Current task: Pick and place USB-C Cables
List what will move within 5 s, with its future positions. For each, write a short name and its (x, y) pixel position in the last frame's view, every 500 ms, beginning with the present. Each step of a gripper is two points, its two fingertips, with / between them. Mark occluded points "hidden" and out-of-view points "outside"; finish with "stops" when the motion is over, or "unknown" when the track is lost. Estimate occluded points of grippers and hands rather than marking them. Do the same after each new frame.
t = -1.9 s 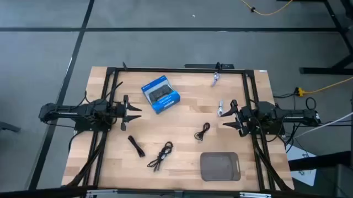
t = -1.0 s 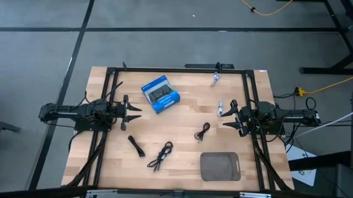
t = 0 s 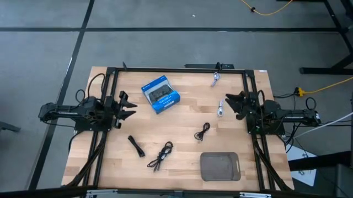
slim black cable bundle: (136, 146) (136, 146) (136, 146) (136, 146) (136, 146) (136, 146) (136, 146) hidden (145, 147) (188, 147) (217, 153)
robot's left gripper: (138, 106)/(136, 111) (138, 104)/(138, 109) (139, 103)/(139, 108) (140, 99)/(140, 103) (152, 106)/(152, 111) (142, 134)/(141, 139) (137, 143)/(135, 147) (137, 141)/(135, 146) (148, 138)/(148, 139) (197, 134)/(197, 136) (222, 158)/(222, 160)
robot's right gripper: (226, 99)/(226, 95) (234, 89)/(234, 83) (216, 72)/(223, 68) (208, 79)/(214, 75) (212, 81)/(217, 77) (212, 82)/(218, 78) (212, 82)/(218, 78) (212, 83)/(218, 79) (208, 87)/(213, 83) (223, 59)/(227, 52) (231, 59)/(236, 53)

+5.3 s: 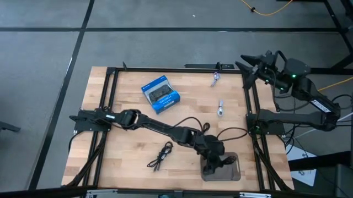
robot's left gripper: (222, 166)/(222, 167) (220, 161)/(220, 165) (204, 139)/(204, 140) (172, 92)/(173, 96) (165, 74)/(166, 79) (144, 64)/(146, 68) (136, 89)/(139, 93) (153, 99)/(155, 103) stops
robot's right gripper: (236, 62)/(241, 56) (243, 70)/(247, 64) (241, 80)/(245, 74) (225, 79)/(231, 77) (213, 77)/(218, 75) (211, 80)/(216, 77) (203, 79)/(208, 77) (209, 74)/(213, 69) (217, 80)/(219, 74) (213, 80)/(217, 75) (212, 82)/(217, 78)

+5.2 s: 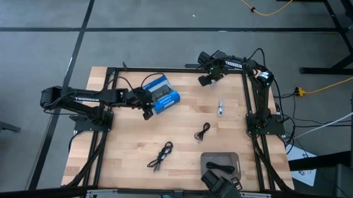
white coiled cable: (216, 79) (216, 79) (216, 79) (216, 79) (216, 79) hidden hidden (205, 107) (213, 127) (221, 152) (221, 160)
robot's left gripper: (154, 102)/(156, 106) (154, 106)/(156, 110) (155, 109)/(156, 114) (155, 109)/(156, 114) (155, 109)/(156, 114) (155, 109)/(156, 114) (155, 109)/(156, 113) (154, 107)/(156, 111) stops
robot's right gripper: (210, 84)/(216, 81) (207, 82)/(214, 82) (209, 89)/(215, 90) (205, 83)/(211, 85) (211, 86)/(213, 87) (212, 95)/(213, 95) (206, 107)/(206, 107) (213, 107)/(214, 107) (222, 136)/(222, 135) (231, 164)/(232, 162) (223, 157)/(225, 151)

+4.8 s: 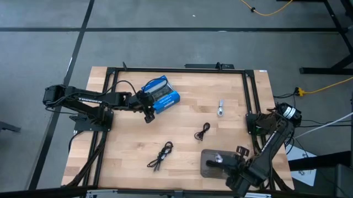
white looped cable: (221, 108) (221, 108) (221, 108) (221, 108) hidden hidden hidden hidden (191, 120) (204, 138) (218, 155)
robot's left gripper: (155, 105)/(157, 109) (155, 105)/(157, 109) (154, 103)/(156, 106) (154, 103)/(156, 106) (154, 102)/(156, 106) (154, 102)/(156, 106) (154, 103)/(156, 107) (158, 108)/(160, 112) (173, 112)/(174, 116) (184, 120)/(185, 124) (201, 134)/(200, 139)
robot's right gripper: (230, 169)/(232, 163) (217, 142)/(220, 137) (208, 148)/(209, 142) (206, 140)/(207, 134) (218, 109)/(222, 106) (219, 110)/(224, 108) (218, 113)/(222, 112) (206, 111)/(207, 111) (194, 124)/(195, 123) (206, 146)/(207, 145) (227, 162)/(227, 161)

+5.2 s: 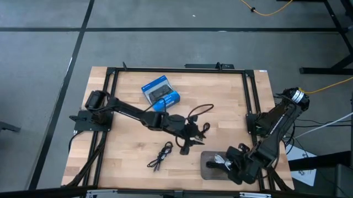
robot's left gripper: (206, 138)/(205, 144) (206, 139)/(205, 144) (206, 139)/(205, 144) (206, 138)/(205, 144) (206, 138)/(205, 144) (206, 138)/(205, 144) (206, 138)/(205, 144) (206, 138)/(205, 144) (175, 113)/(175, 118) (161, 113)/(162, 118) (161, 120)/(162, 125)
robot's right gripper: (229, 167)/(230, 165) (230, 169)/(230, 167) (229, 169)/(229, 167) (226, 166)/(227, 164) (226, 168)/(227, 166) (225, 168)/(226, 162) (210, 149)/(213, 142) (206, 125)/(211, 118) (207, 109)/(213, 104) (205, 125)/(207, 118) (203, 129)/(202, 123)

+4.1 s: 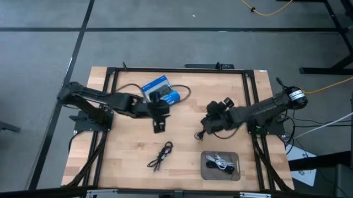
small black coiled cable: (202, 131) (202, 131) (202, 131) (203, 132) (208, 137) (211, 147) (210, 163) (210, 166) stops
robot's left gripper: (170, 110)/(171, 115) (162, 116)/(163, 121) (161, 121)/(162, 126) (161, 121)/(162, 126) (161, 119)/(163, 124) (162, 119)/(163, 124) (162, 119)/(163, 124) (163, 120)/(164, 124) (170, 138)/(172, 141) (160, 154)/(163, 158) (161, 157)/(164, 160)
robot's right gripper: (207, 109)/(213, 105) (204, 126)/(204, 119) (204, 130)/(202, 124) (206, 132)/(204, 128) (218, 122)/(218, 120) (216, 160)/(216, 158) (218, 164)/(220, 158) (205, 130)/(209, 125) (217, 116)/(221, 112) (219, 115)/(223, 111) (221, 116)/(225, 112)

